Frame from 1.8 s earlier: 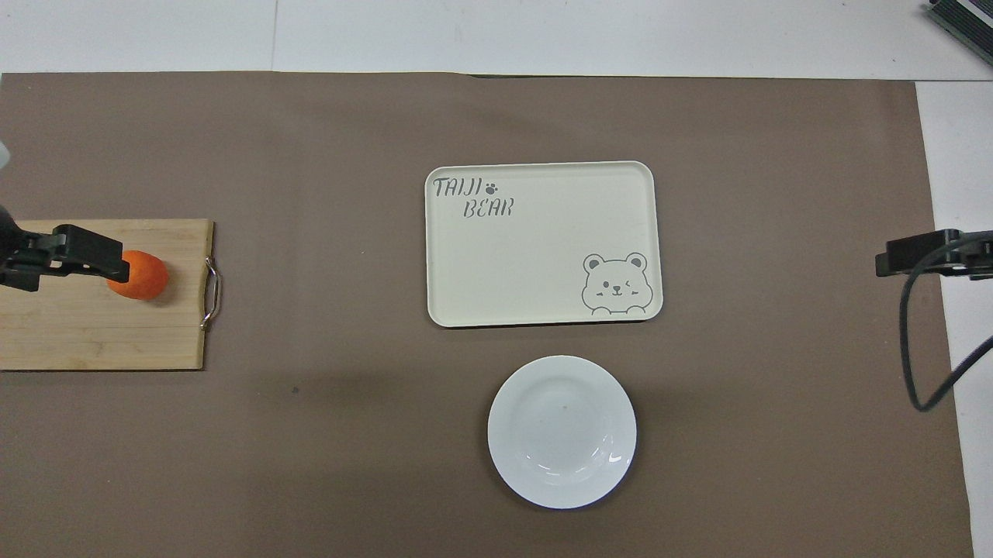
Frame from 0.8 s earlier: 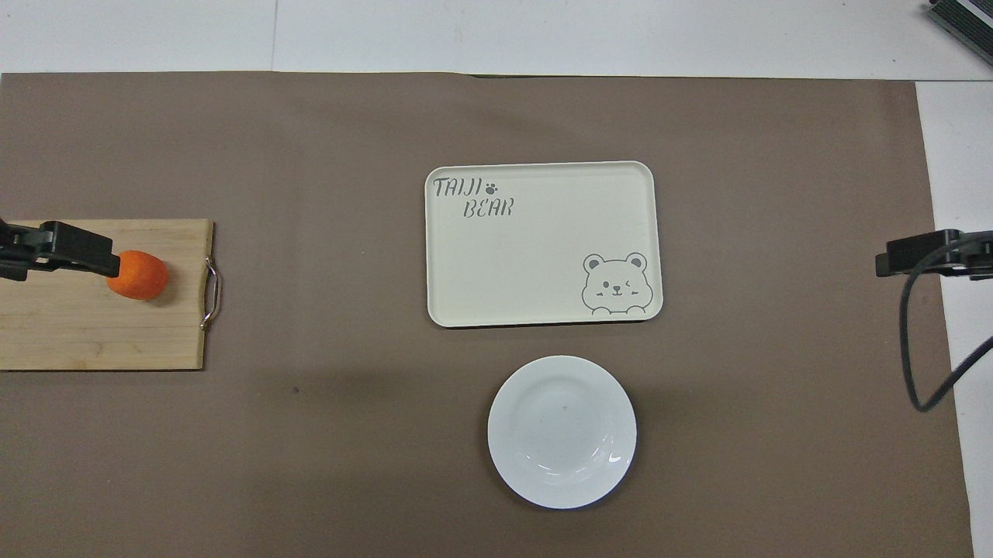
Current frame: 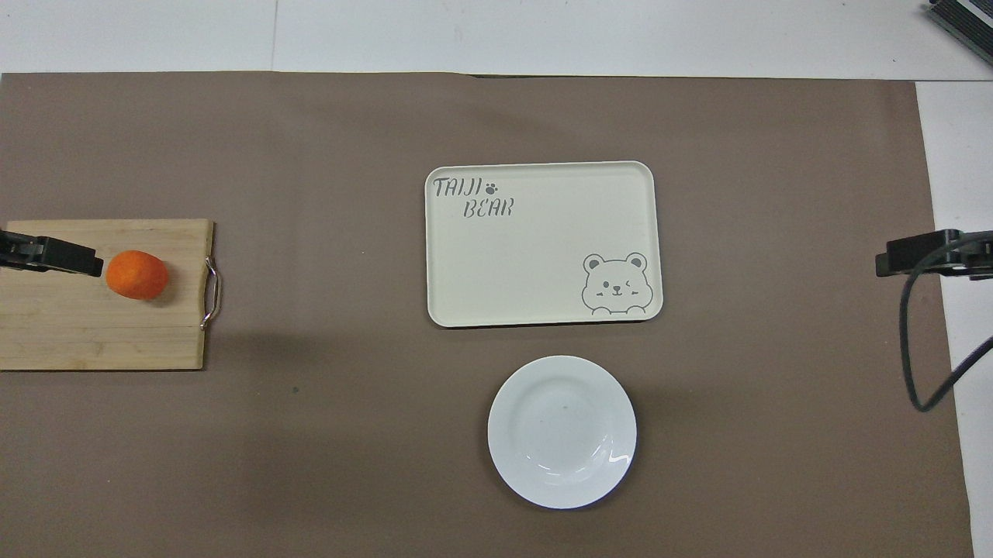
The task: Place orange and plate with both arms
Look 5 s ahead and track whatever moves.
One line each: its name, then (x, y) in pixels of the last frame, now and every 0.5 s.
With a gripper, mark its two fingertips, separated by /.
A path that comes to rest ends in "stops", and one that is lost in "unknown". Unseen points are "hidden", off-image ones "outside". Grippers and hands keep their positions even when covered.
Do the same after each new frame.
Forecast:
orange: (137, 274) (137, 274) (137, 274) (137, 274) (134, 272) (127, 266) (102, 247) (82, 242) (136, 247) (305, 285) hidden
robot's left gripper: (92, 266)/(20, 261) (100, 259)/(35, 253) (130, 264)/(71, 258) (154, 271)/(99, 265) (160, 276)/(111, 270) (151, 264)/(108, 259) (115, 238)/(65, 240) (120, 240)/(61, 248) (235, 251)/(175, 255) (367, 280)/(313, 281) (478, 340)/(430, 341)

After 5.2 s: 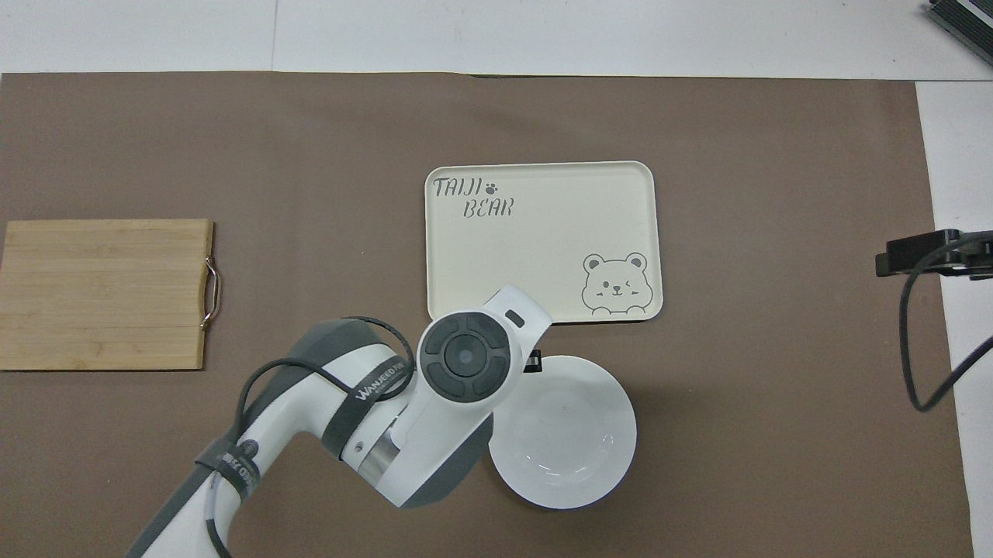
robot's left gripper: (509, 355)/(461, 359) (569, 391)/(524, 399) (565, 362)/(509, 378) (451, 276)/(388, 293) (279, 209)/(211, 220) (149, 222)/(77, 224) (128, 258)/(45, 265) (121, 267)/(35, 274) (113, 266)/(27, 274) (111, 260)/(25, 269) (114, 260)/(29, 260)
robot's right gripper: (973, 269)/(885, 265) (973, 269)/(885, 265) (973, 269)/(885, 265) (973, 269)/(885, 266) (972, 281)/(884, 277) (895, 294)/(827, 284) (768, 322)/(726, 316) (684, 362)/(653, 358) (656, 396)/(633, 395) (637, 417)/(616, 413) (631, 427)/(610, 422)

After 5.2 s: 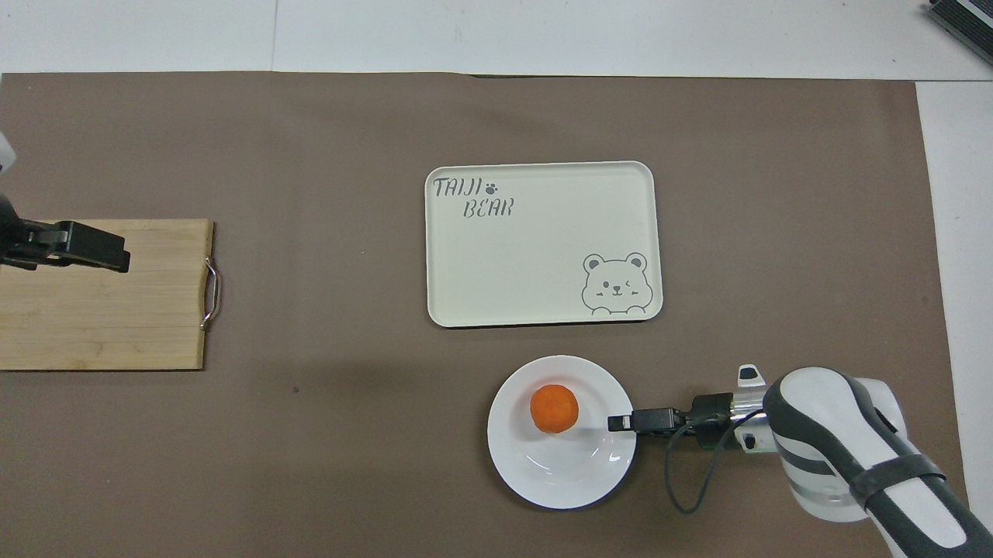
orange: (554, 408) (550, 396) (540, 389) (529, 388) (575, 366) (517, 295) (502, 227) (516, 212) (505, 232) (527, 214) (533, 218)
white plate: (562, 431) (557, 430) (558, 413) (563, 388) (562, 339) (533, 271) (519, 244) (529, 239) (535, 243) stops
robot's right gripper: (629, 427)/(609, 423) (614, 426)/(611, 426) (614, 420)/(613, 420) (621, 385)/(620, 386) (622, 337)/(621, 337) (594, 271)/(593, 270) (571, 244)/(570, 244) (587, 243)/(585, 242) (596, 250)/(585, 245) (636, 242)/(602, 233) (704, 235)/(654, 229)

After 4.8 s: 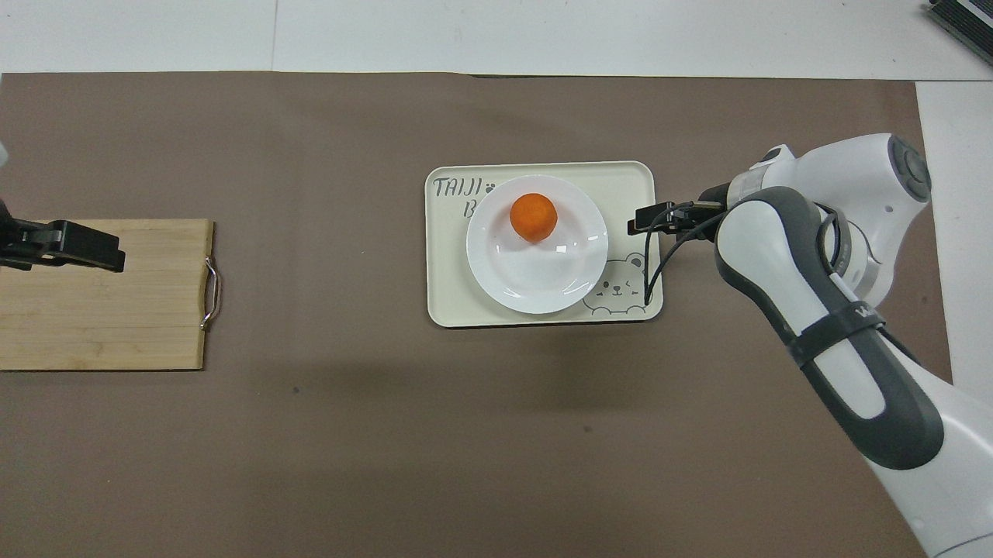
robot's right gripper: (676, 234)/(632, 228) (763, 249)/(708, 244) (861, 249)/(797, 243) (941, 260)/(864, 254) outside/(919, 274) outside/(904, 281) (991, 285)/(900, 284) stops

